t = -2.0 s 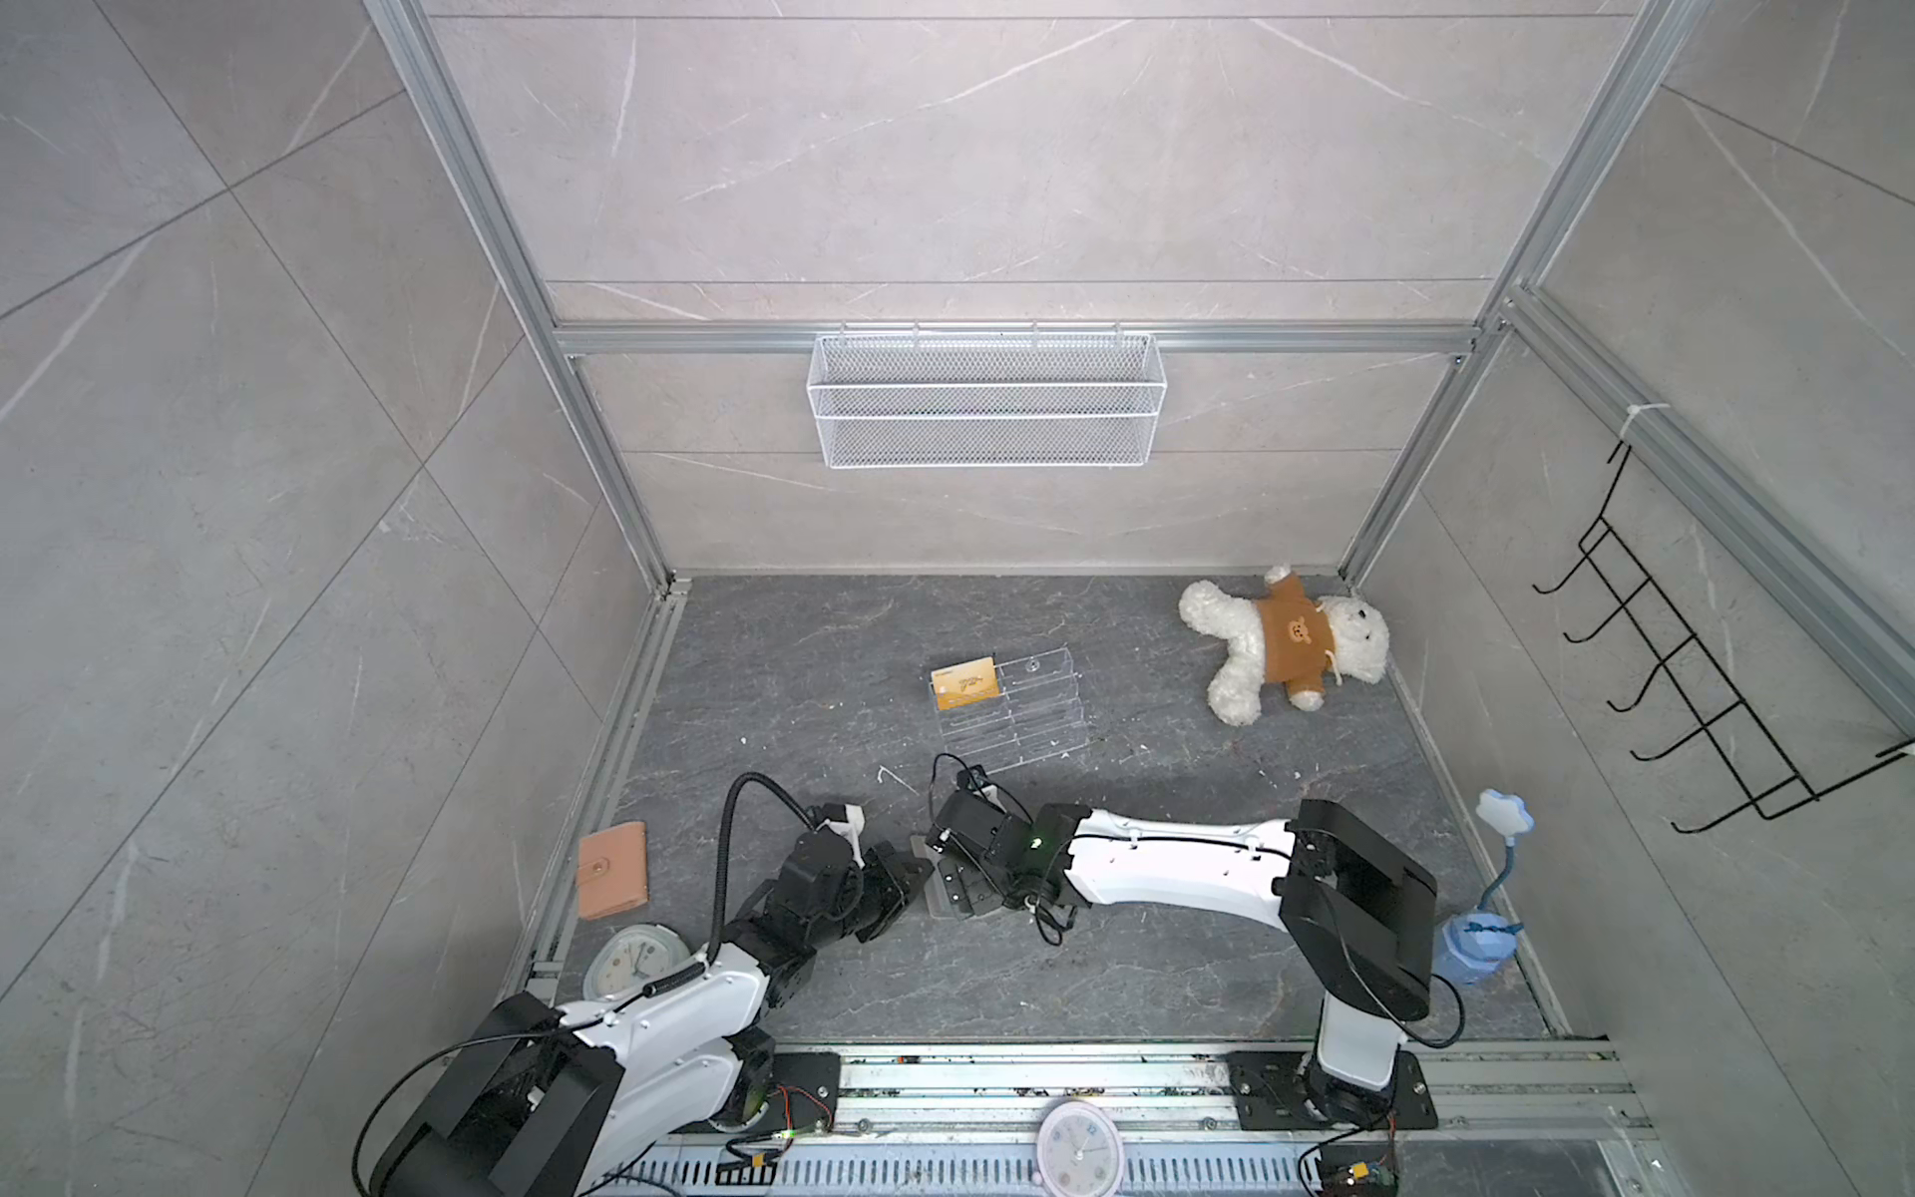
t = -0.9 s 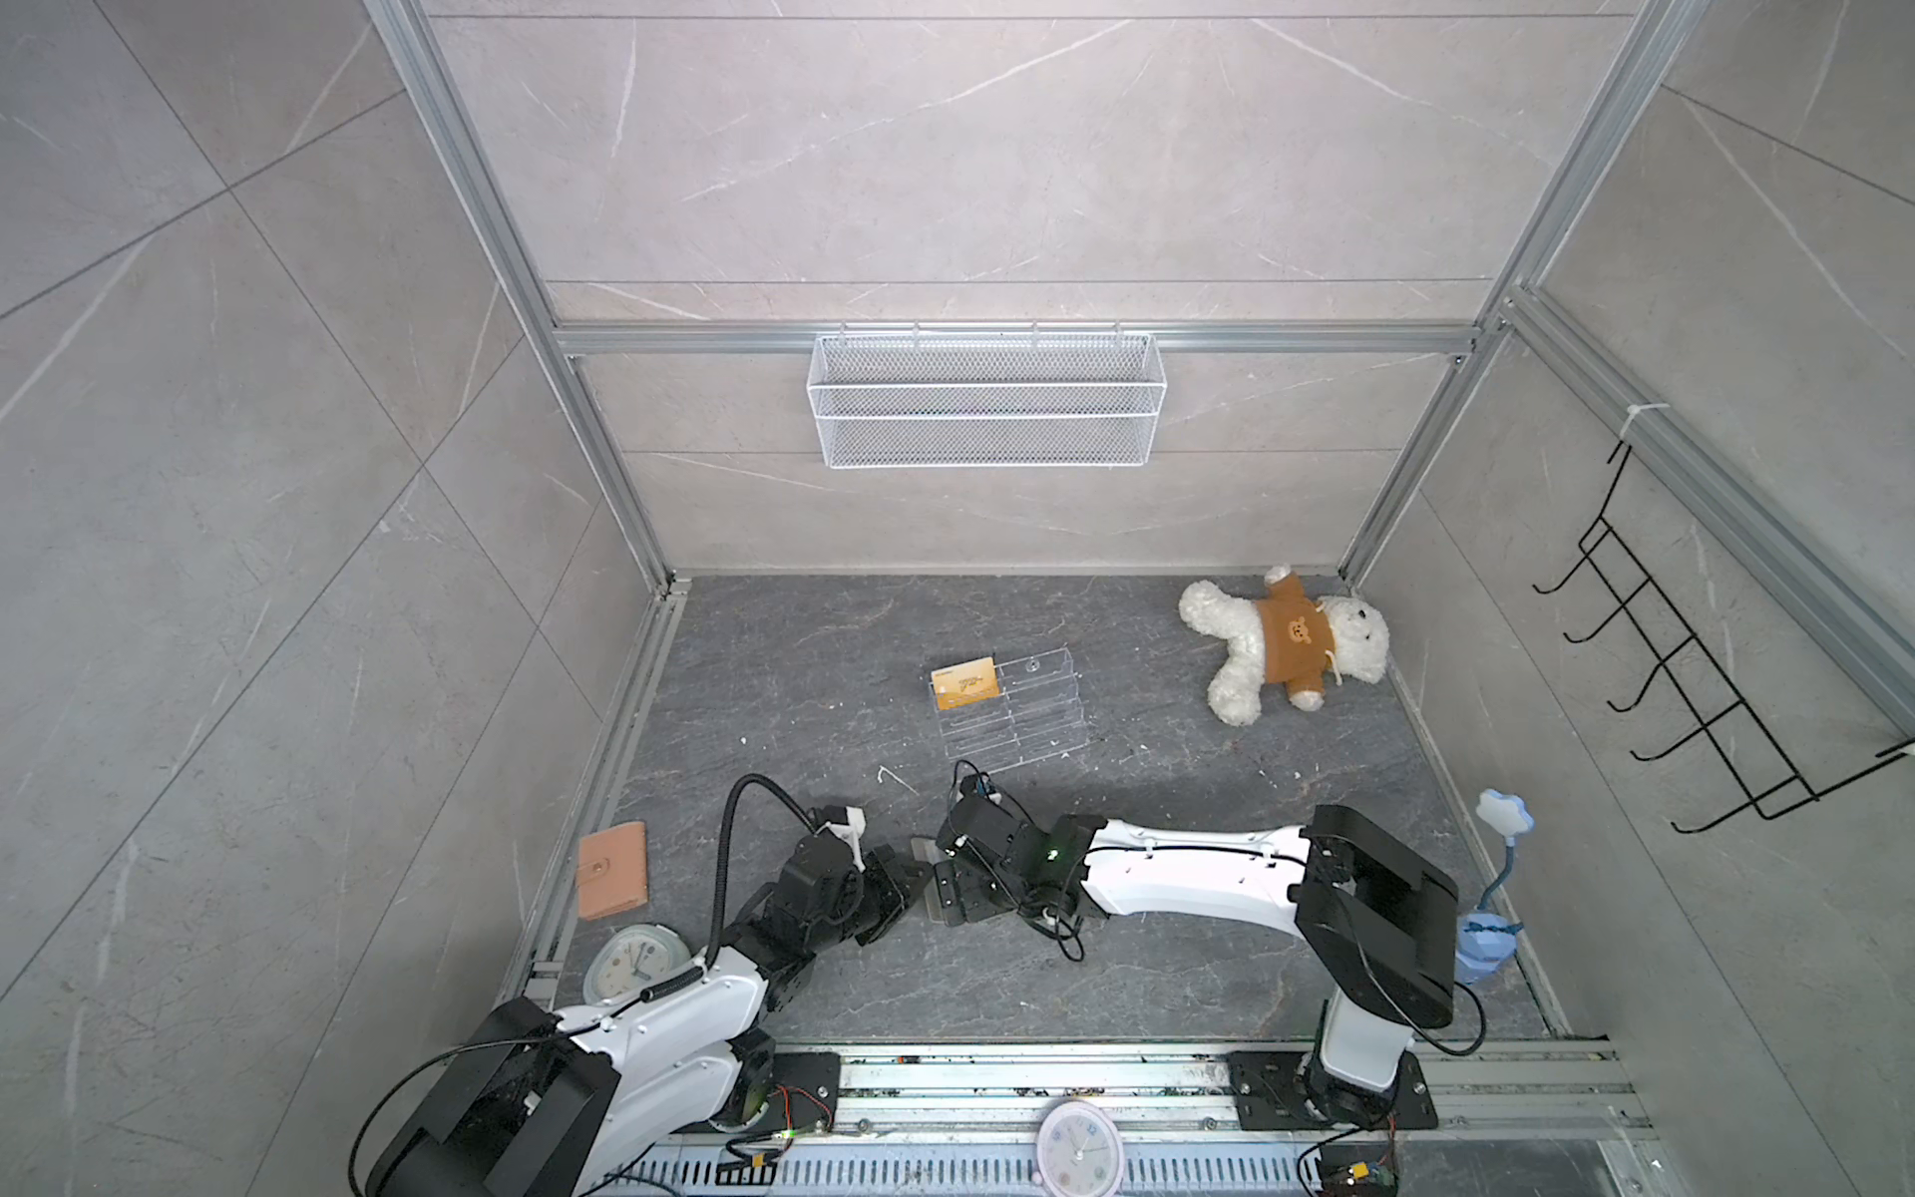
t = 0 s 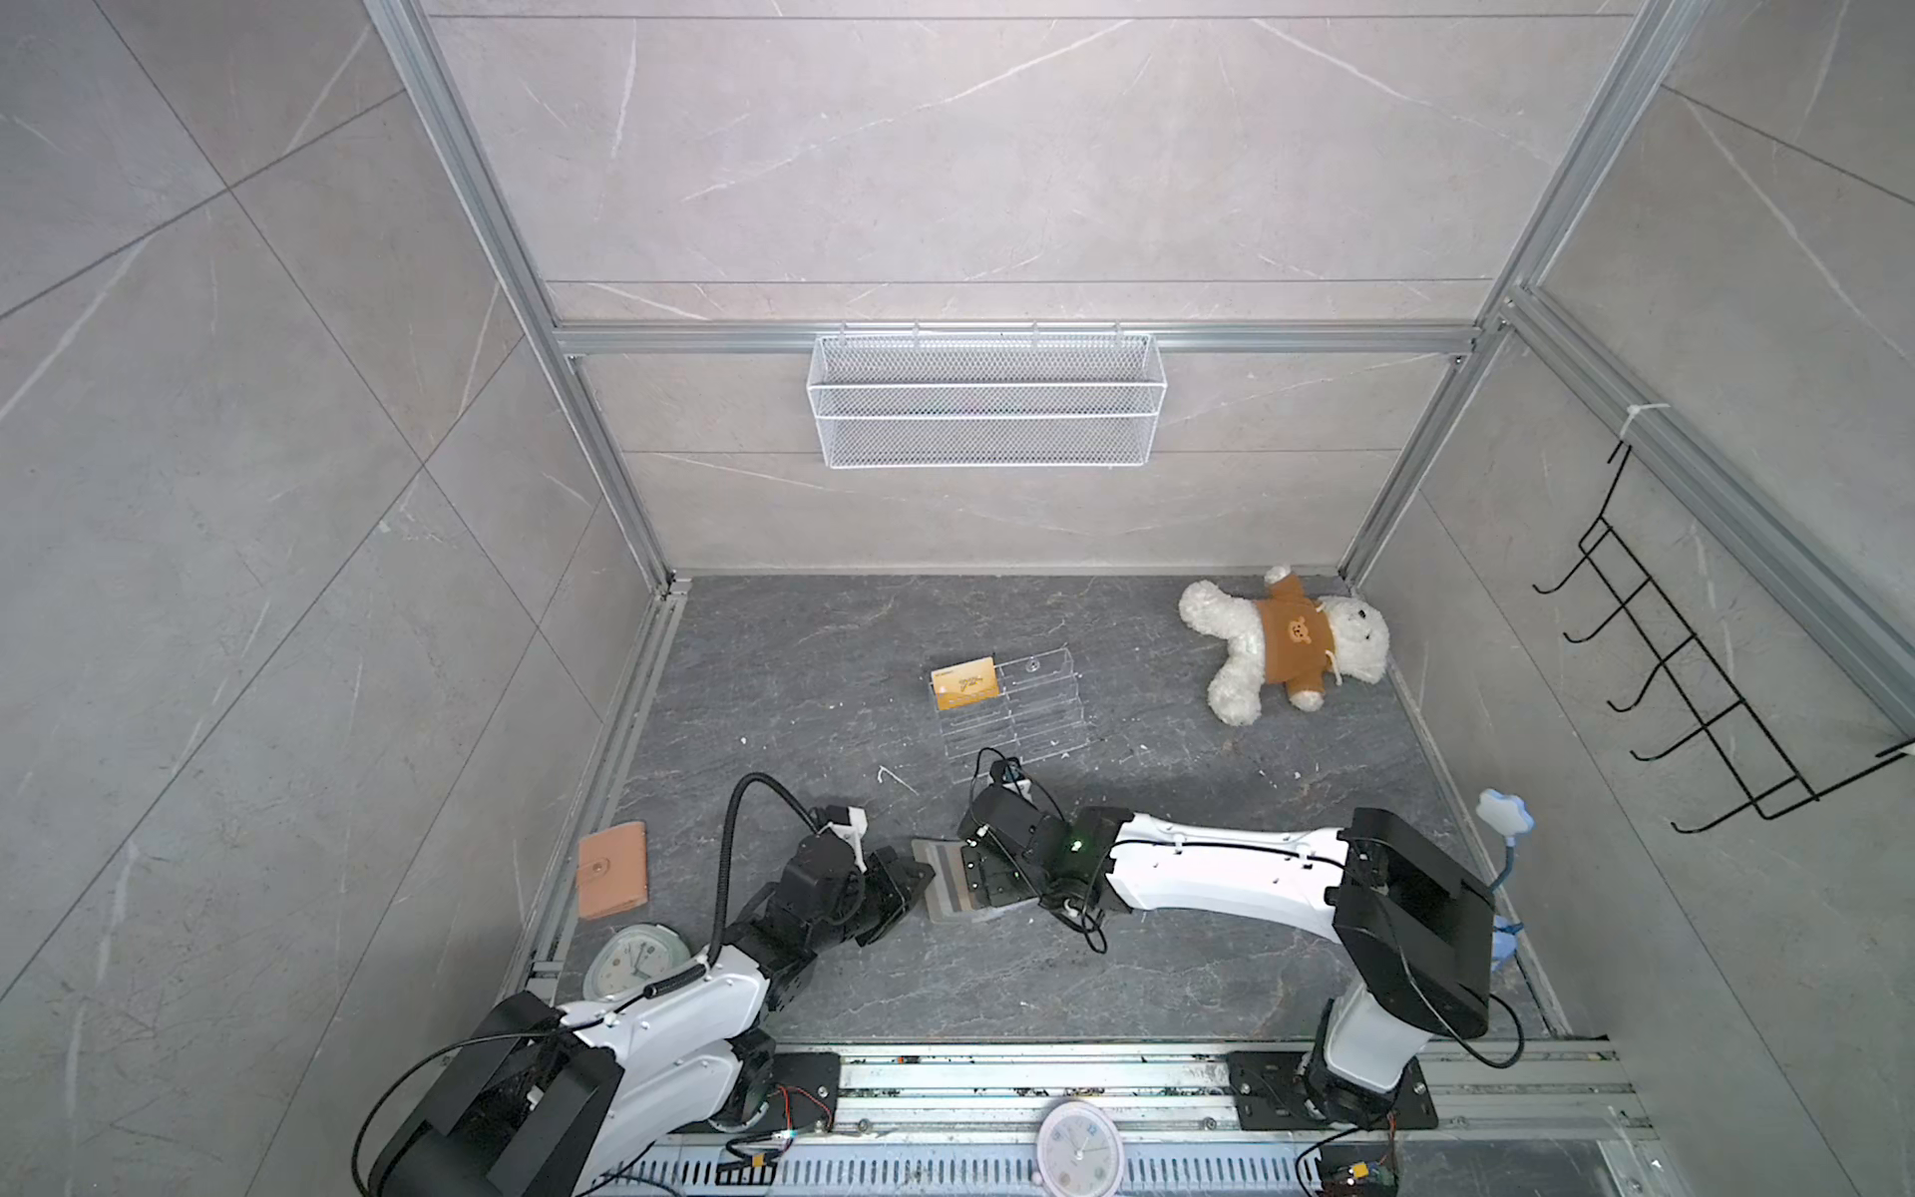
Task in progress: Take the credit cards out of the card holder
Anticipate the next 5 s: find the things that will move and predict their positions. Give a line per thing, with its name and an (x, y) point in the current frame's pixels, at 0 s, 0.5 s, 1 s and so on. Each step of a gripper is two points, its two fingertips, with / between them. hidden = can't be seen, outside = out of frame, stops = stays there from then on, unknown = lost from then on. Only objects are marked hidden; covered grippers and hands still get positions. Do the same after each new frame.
orange credit card: hidden (994, 874) (994, 874) (994, 874) (989, 874) (985, 874) (974, 876) (968, 877) (963, 877) (962, 877) (951, 862)
robot's left gripper: (931, 874)/(932, 873) (921, 875)/(940, 862) (937, 852)/(962, 836) (969, 887)/(988, 871) (970, 883)/(981, 871) (973, 877)/(975, 875) (960, 882)/(965, 876) (961, 882)/(962, 881) (953, 884)/(955, 882) stops
robot's right gripper: (972, 869)/(1038, 852) (1041, 833)/(1098, 826) (1016, 850)/(1017, 850) (1012, 861)/(1014, 861) stops

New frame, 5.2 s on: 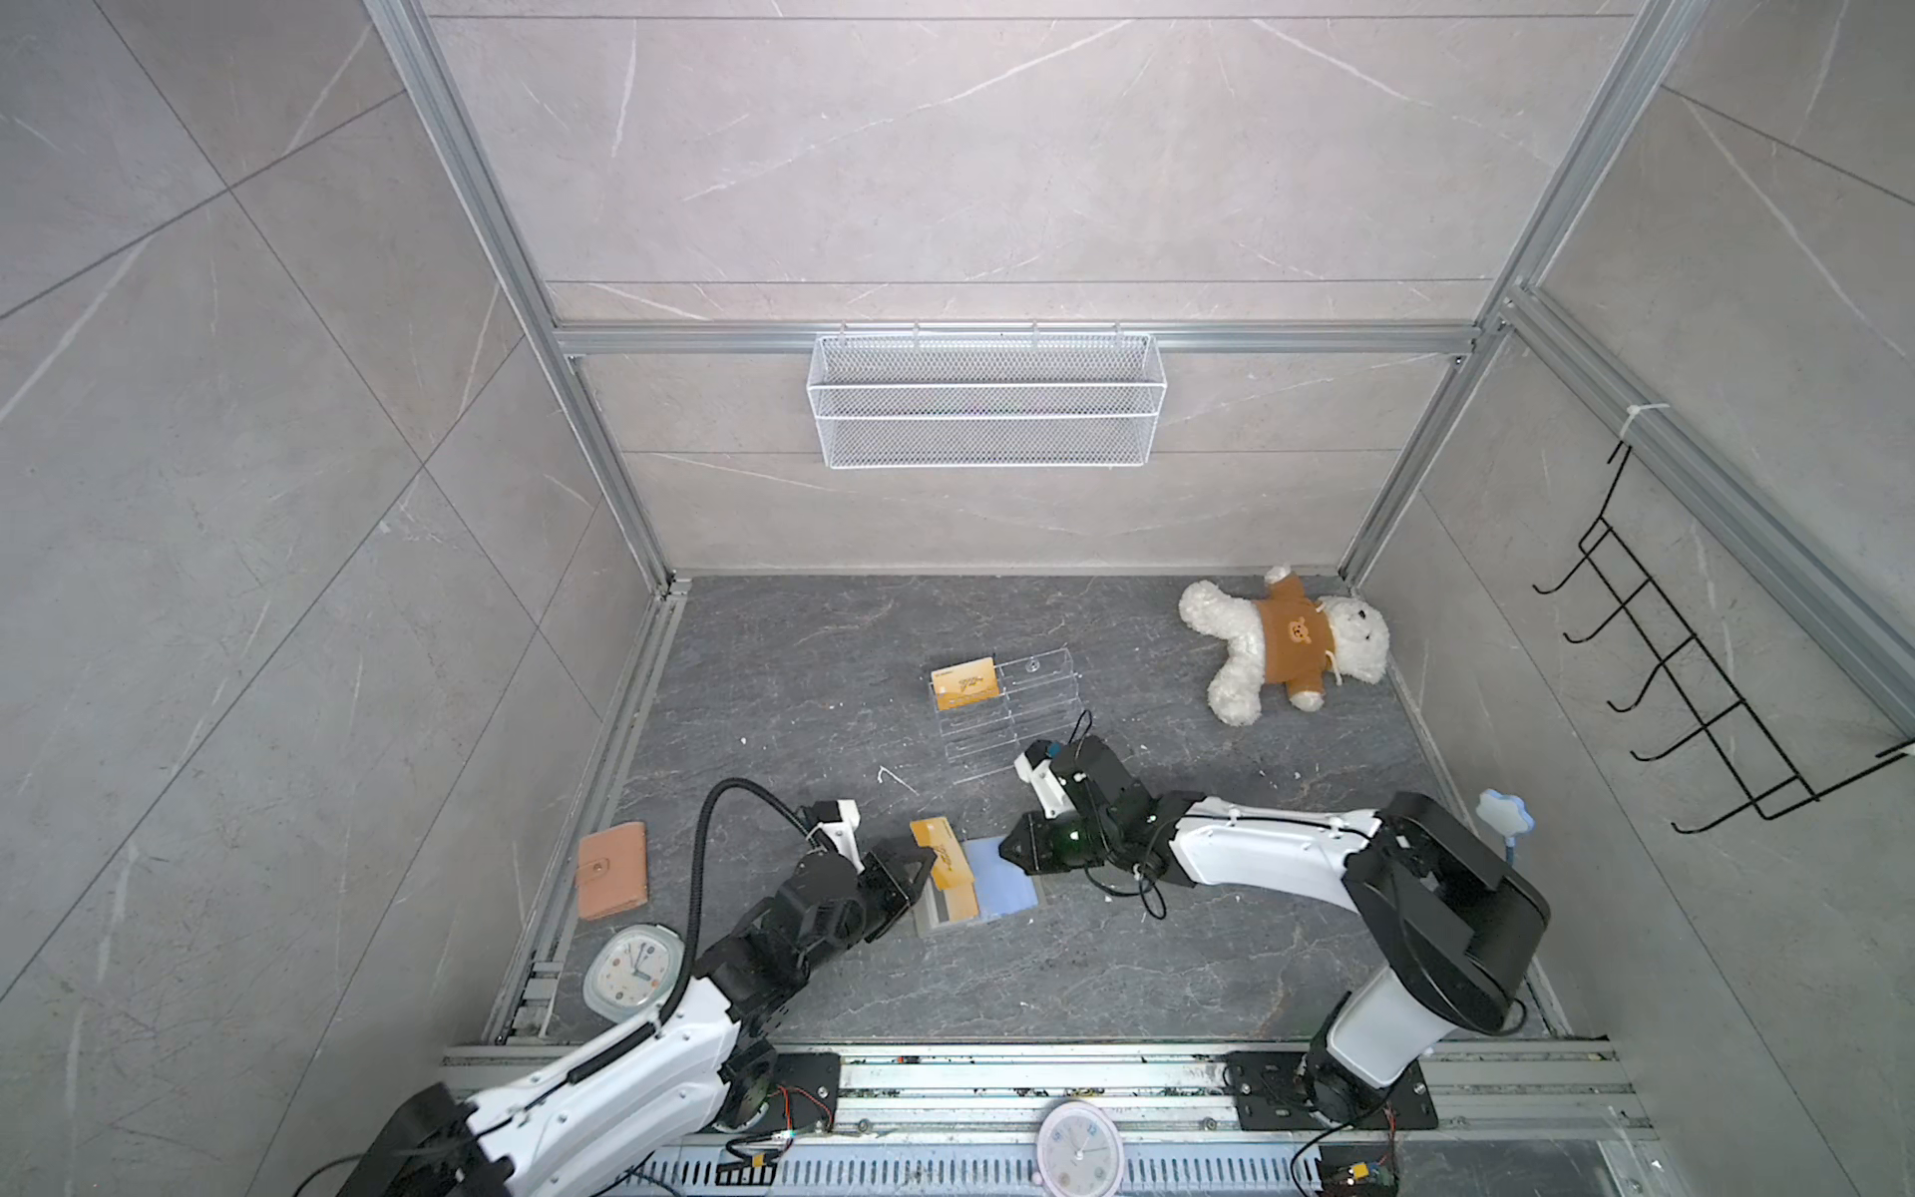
orange credit card: (943, 853) (946, 751) (977, 673) (990, 665) (1004, 667) (1016, 671) (1038, 703) (1051, 773) (1046, 801) (1043, 812) (1040, 818)
robot's left gripper: (930, 854)/(931, 853) (929, 757)/(930, 756) (979, 673)/(980, 672) (977, 673)/(977, 673) (996, 677)/(996, 676) (1001, 681)/(1004, 678) (914, 686)/(948, 670) (958, 724)/(990, 769) (1006, 755)/(1015, 805) (1044, 771)/(1045, 813) (1051, 801)/(1051, 808)
robot's right gripper: (1000, 850)/(1006, 850) (1013, 717)/(1046, 722) (1007, 691)/(1021, 709) (1047, 695)/(1056, 716) (1018, 691)/(1019, 703) (1018, 688)/(1018, 689) (1054, 709)/(1055, 709) (1075, 787)/(1075, 785) (1072, 812)/(1072, 809) stops

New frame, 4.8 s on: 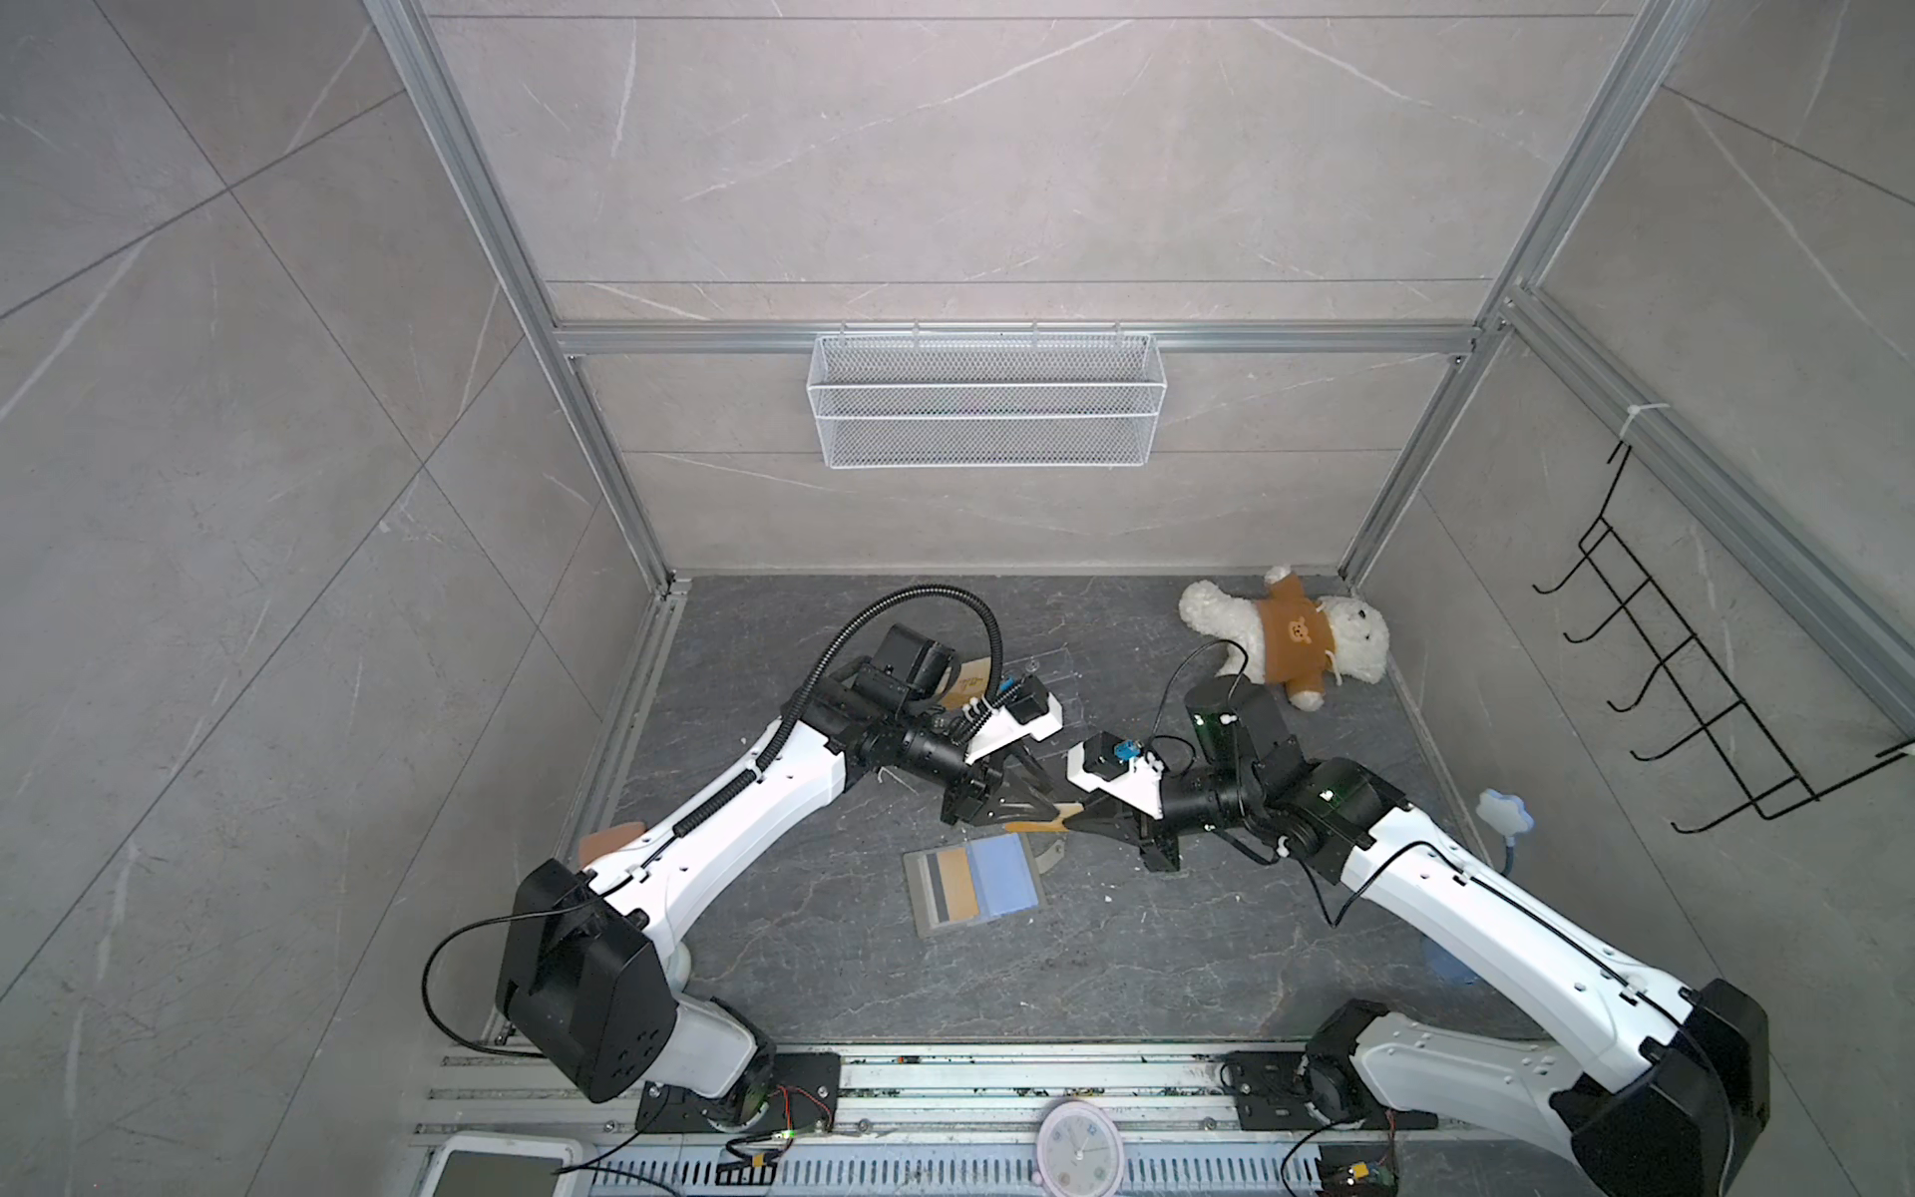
orange credit card: (1041, 817) (1038, 820) (1017, 796) (981, 713) (964, 673) (966, 673) (964, 680) (963, 682) (963, 682) (963, 682) (969, 664)
robot's left gripper: (1052, 789)/(1052, 815) (1050, 808)/(1050, 810) (1028, 783)/(1028, 784) (984, 680)/(984, 681) (975, 652)/(975, 654) (976, 656)/(976, 657) (975, 667)/(975, 669) (975, 668)/(975, 670) (975, 670)/(976, 672) (975, 670)/(976, 670) (977, 649)/(978, 650)
robot's right gripper: (1066, 824)/(1066, 821) (1066, 825)/(1066, 818) (1083, 781)/(1127, 705) (1089, 768)/(1143, 702) (1076, 774)/(1128, 712) stops

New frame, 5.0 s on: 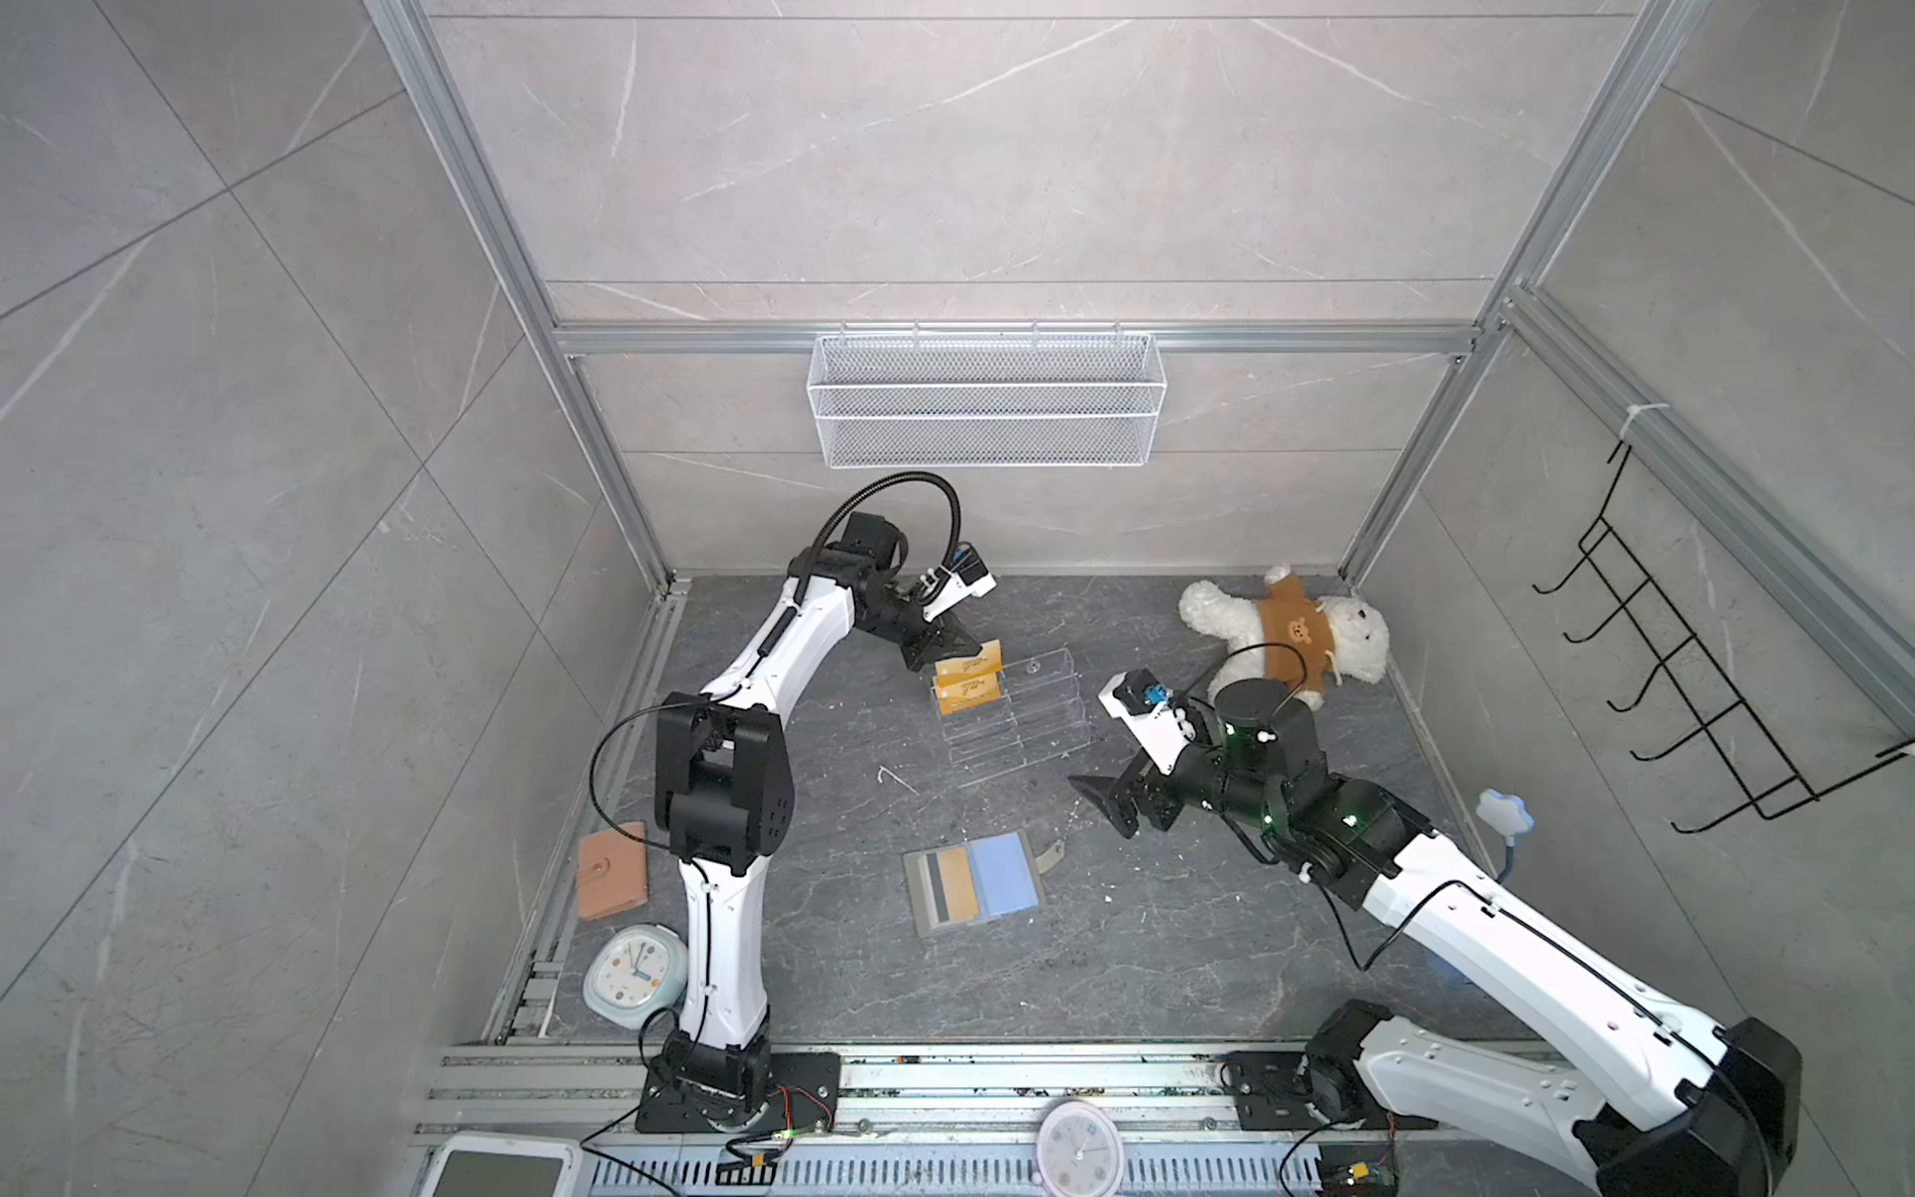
robot's left gripper: (977, 649)/(978, 650) (977, 651)/(977, 652) (974, 663)/(975, 664) (974, 665)/(975, 666) (971, 661)/(977, 670) (954, 584)/(975, 612) (866, 566)/(927, 598) (849, 769)/(898, 756) (886, 893)/(912, 857) (908, 918)/(925, 891) (921, 907)/(932, 888)
robot's right gripper: (1072, 779)/(1121, 715) (1072, 779)/(1121, 715) (1072, 783)/(1121, 718) (1072, 783)/(1120, 718) (1072, 788)/(1119, 723) (1080, 785)/(1130, 721) (1112, 732)/(1183, 690) (1125, 725)/(1181, 697) (1066, 768)/(1068, 768) (1009, 850)/(1011, 849) (1019, 873)/(1021, 872)

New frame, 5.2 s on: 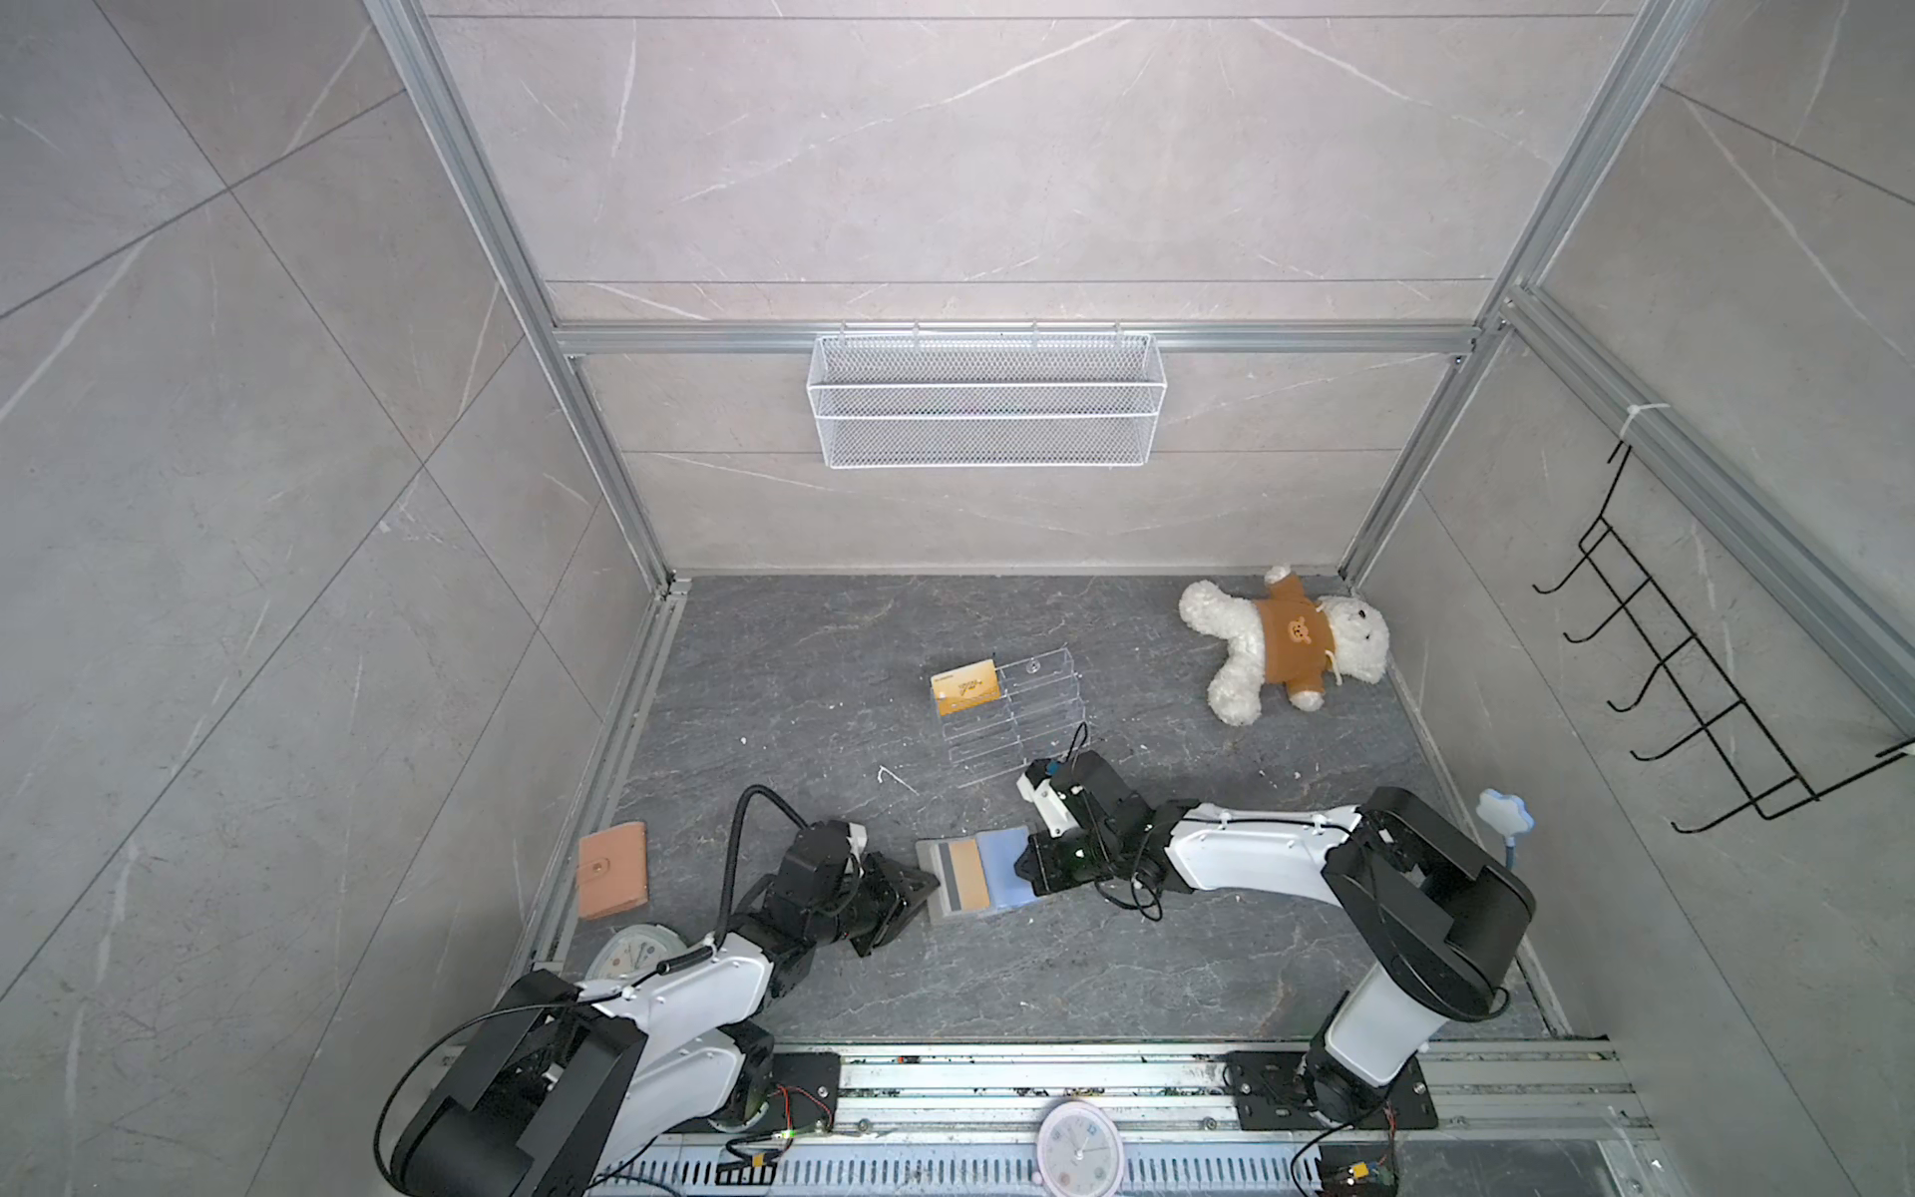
robot's right gripper: (1017, 871)/(1019, 870) (1019, 868)/(1024, 867) (969, 854)/(1034, 831) (958, 874)/(1025, 845) (955, 872)/(1022, 844) (960, 869)/(1027, 840) (955, 869)/(1022, 841) (955, 868)/(1023, 839) (969, 864)/(1036, 831) (953, 857)/(1022, 826) (948, 859)/(1016, 828)

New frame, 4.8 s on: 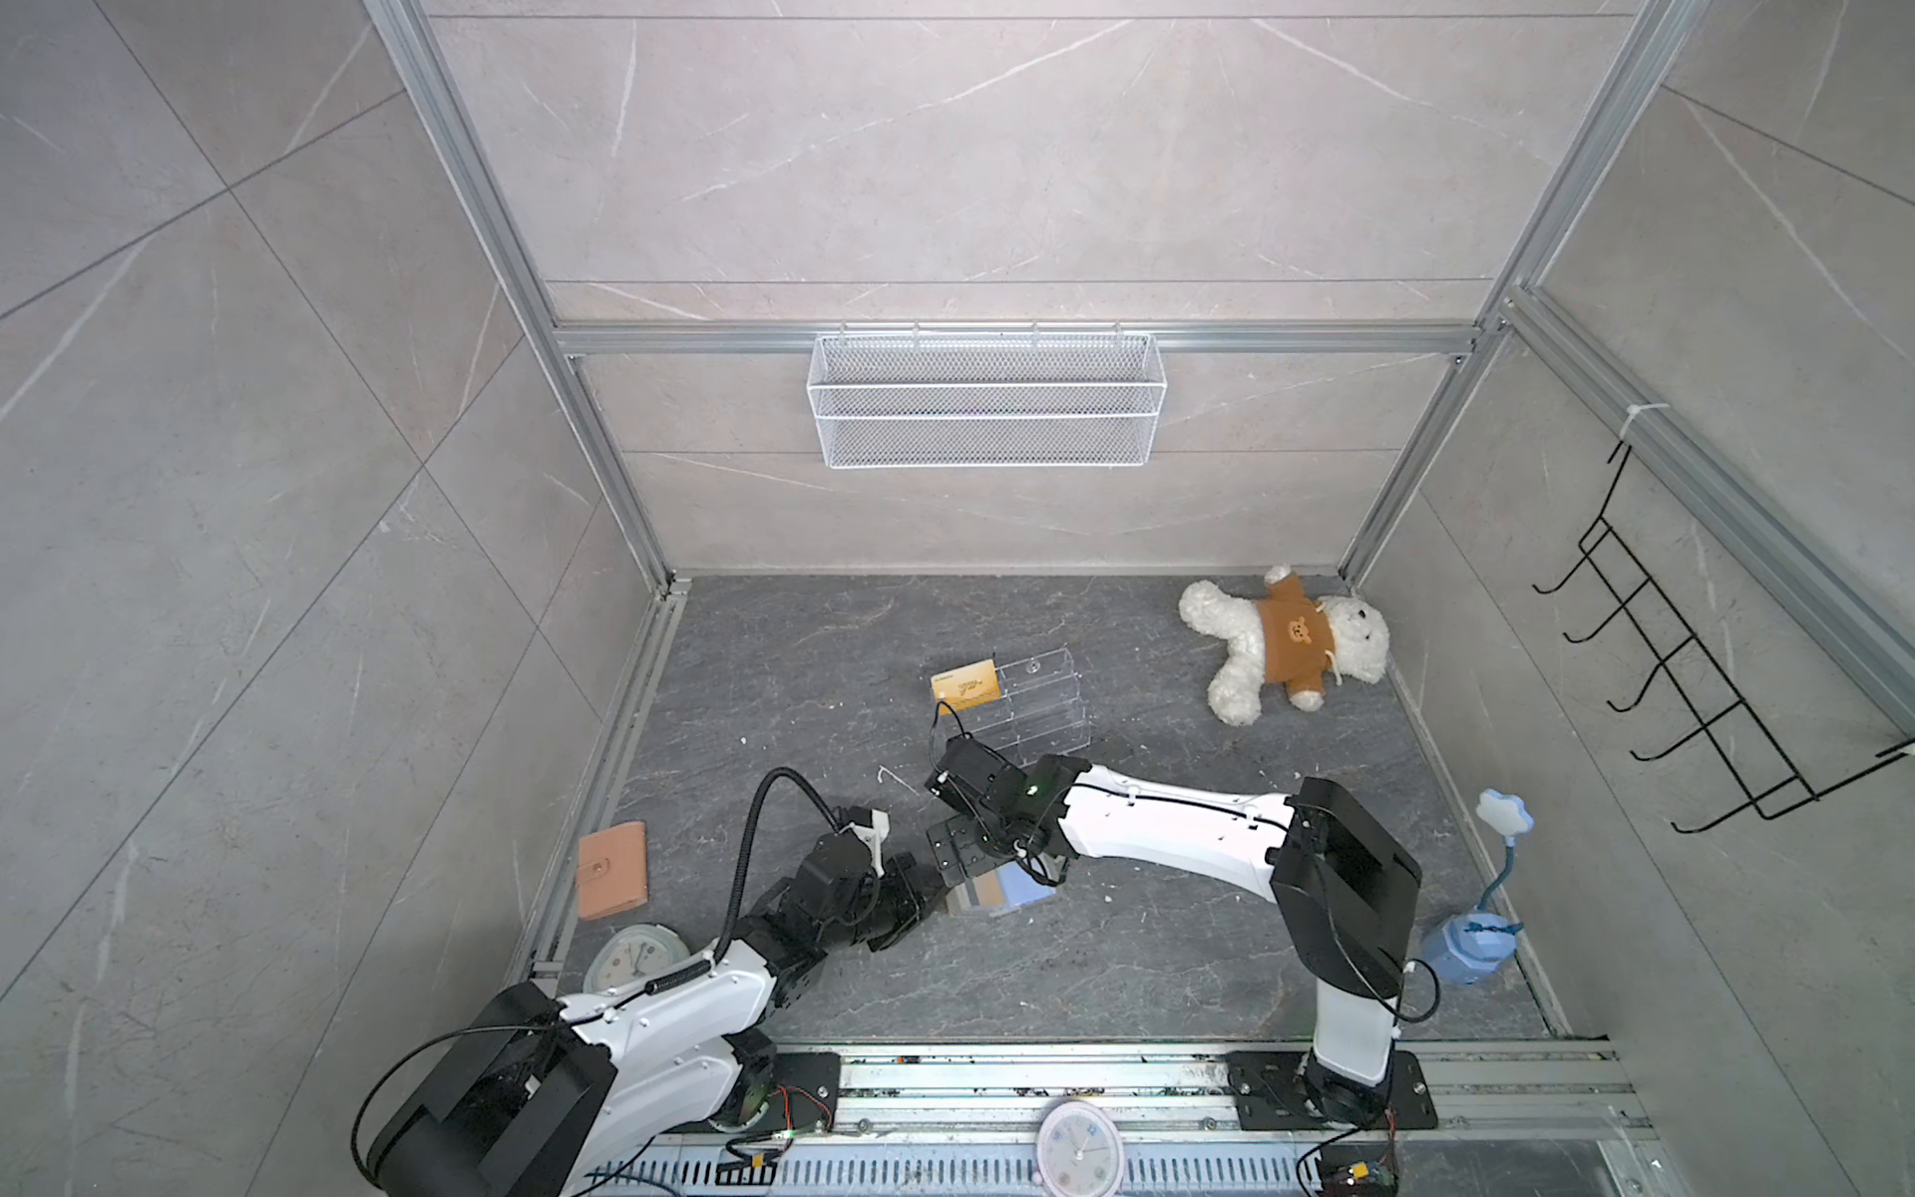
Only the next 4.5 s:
robot's left gripper: (949, 885)/(950, 884) (948, 885)/(949, 885) (948, 884)/(950, 883) (949, 884)/(950, 883) (947, 885)/(948, 884) (948, 883)/(949, 882) (942, 895)/(944, 894) (930, 889)/(944, 883) (924, 854)/(951, 841) (966, 893)/(984, 876)
robot's right gripper: (946, 855)/(1014, 824) (948, 859)/(1016, 828) (963, 852)/(1030, 820) (945, 859)/(1013, 829) (950, 858)/(1017, 829) (975, 854)/(1041, 822) (1016, 835)/(1087, 809) (1055, 810)/(1116, 801) (1040, 830)/(1042, 830) (1036, 855)/(1037, 855)

